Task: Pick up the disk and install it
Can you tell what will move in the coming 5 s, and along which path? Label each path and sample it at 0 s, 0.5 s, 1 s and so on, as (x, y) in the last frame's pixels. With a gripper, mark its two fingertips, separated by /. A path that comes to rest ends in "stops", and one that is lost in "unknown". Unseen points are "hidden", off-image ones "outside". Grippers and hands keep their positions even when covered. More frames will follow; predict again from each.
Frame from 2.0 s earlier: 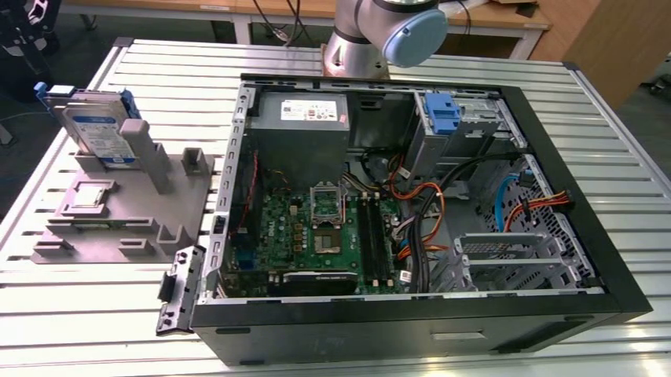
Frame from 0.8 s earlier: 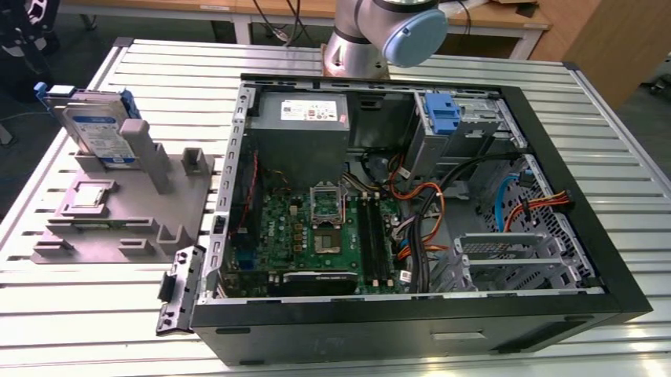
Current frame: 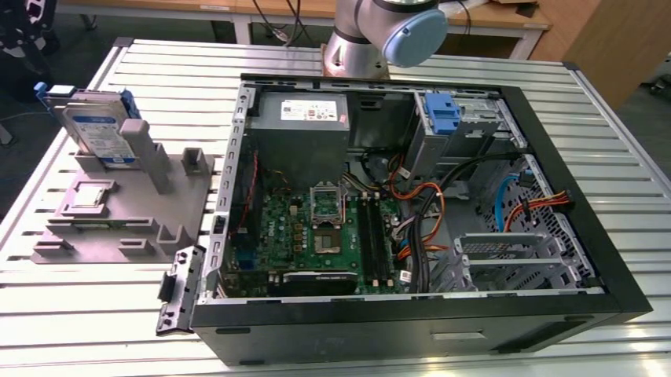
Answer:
gripper: (41, 71)/(41, 71) (40, 71)/(40, 71) (40, 71)/(40, 71) (40, 71)/(40, 71) (41, 72)/(41, 72) (46, 74)/(46, 74) (49, 73)/(49, 73) (51, 74)/(50, 75) (58, 73)/(47, 83) (63, 70)/(45, 88) (64, 73)/(48, 91)

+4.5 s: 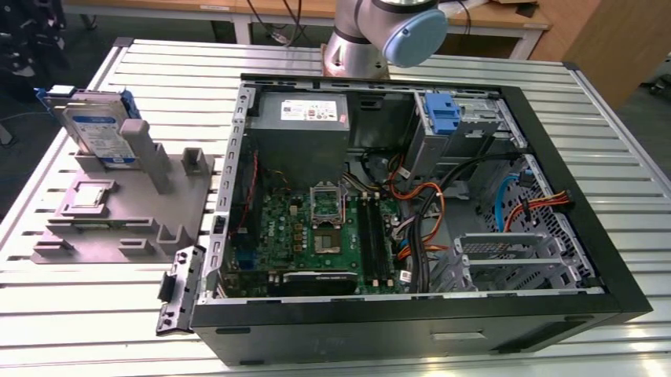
gripper: (63, 70)/(45, 88) (64, 73)/(48, 91) (65, 78)/(49, 97) (67, 83)/(52, 102) (69, 83)/(53, 106) (70, 87)/(55, 109) (72, 92)/(58, 114) (74, 97)/(61, 119) (77, 101)/(65, 123) stops

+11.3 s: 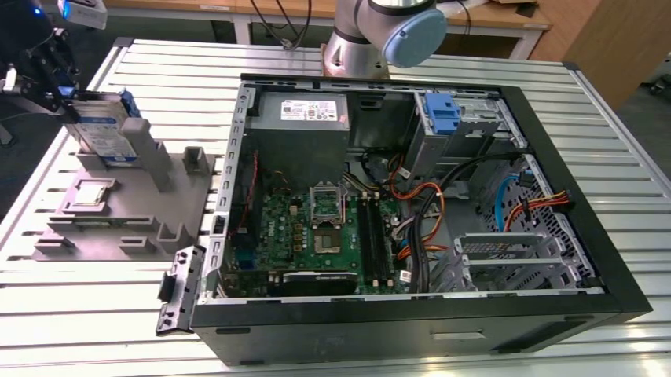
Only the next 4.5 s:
gripper: (77, 108)/(70, 122) (77, 107)/(69, 121) (76, 107)/(69, 121) (77, 108)/(69, 121) (78, 97)/(62, 124) (75, 92)/(59, 120) stops

